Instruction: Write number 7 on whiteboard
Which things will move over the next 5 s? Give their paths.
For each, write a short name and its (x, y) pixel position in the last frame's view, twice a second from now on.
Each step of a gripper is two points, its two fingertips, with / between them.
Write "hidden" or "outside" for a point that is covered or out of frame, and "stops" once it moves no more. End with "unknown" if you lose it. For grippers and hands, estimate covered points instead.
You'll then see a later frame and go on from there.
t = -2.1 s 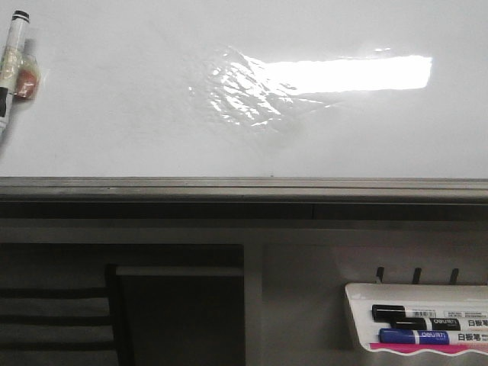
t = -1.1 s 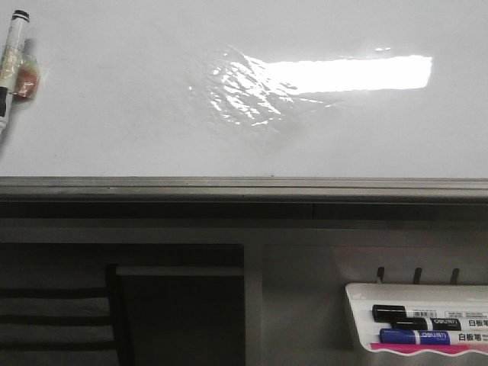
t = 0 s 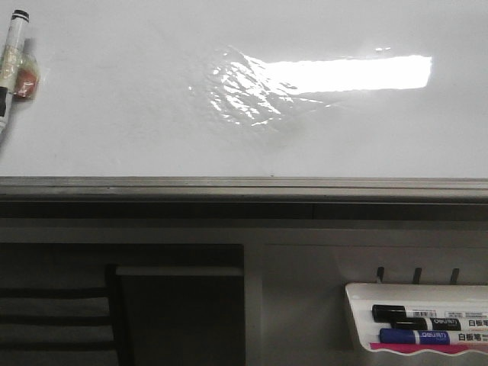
black whiteboard marker with taped red magnet: (11, 73) (11, 73) (11, 73) (11, 73) (11, 73) (11, 73) (14, 71) (64, 54) (127, 32) (171, 17) (174, 13)
left gripper: outside outside outside outside outside (35, 108)/(0, 95) (24, 101)/(0, 96) (62, 88)/(42, 77) (113, 74)/(96, 52) (149, 65)/(134, 35) (152, 61)/(137, 31)

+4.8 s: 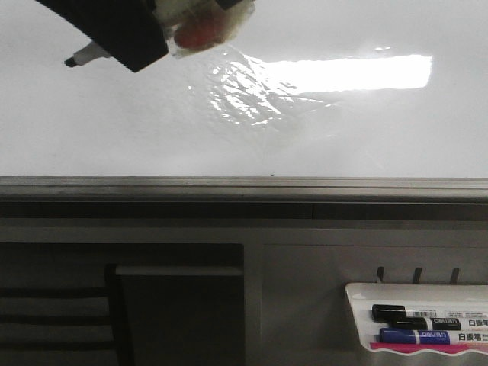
black whiteboard marker with taped red magnet: (173, 14) (175, 11) (259, 29) (295, 42) (318, 55) (364, 71) (354, 113) (300, 21) (301, 20) (302, 23) (303, 26)
left gripper: (152, 62)/(136, 32) (152, 60)/(138, 30) (92, 18)/(52, 5) outside outside outside outside (119, 75)/(116, 19) (258, 89)/(142, 51) (262, 78)/(147, 57) (263, 79)/(147, 60)
right gripper: (223, 4)/(217, 0) (231, 5)/(221, 0) (286, 17)/(301, 11) (308, 33)/(329, 31) (322, 51)/(344, 52) (371, 64)/(393, 67) (365, 109)/(387, 107) (335, 19)/(347, 7) (343, 17)/(353, 3) (345, 21)/(356, 6) (348, 24)/(360, 9)

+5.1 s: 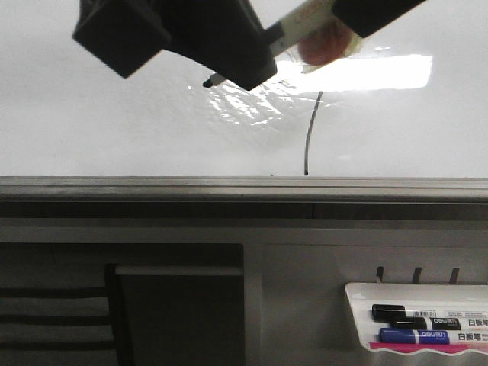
black whiteboard marker with taped red magnet: (303, 27) (134, 38) (5, 69) (4, 72) stops
left gripper: (263, 80)/(146, 60) (110, 81)/(111, 52) (6, 52)/(0, 98) (14, 61)/(5, 118) (12, 46)/(11, 105) outside outside outside outside outside outside

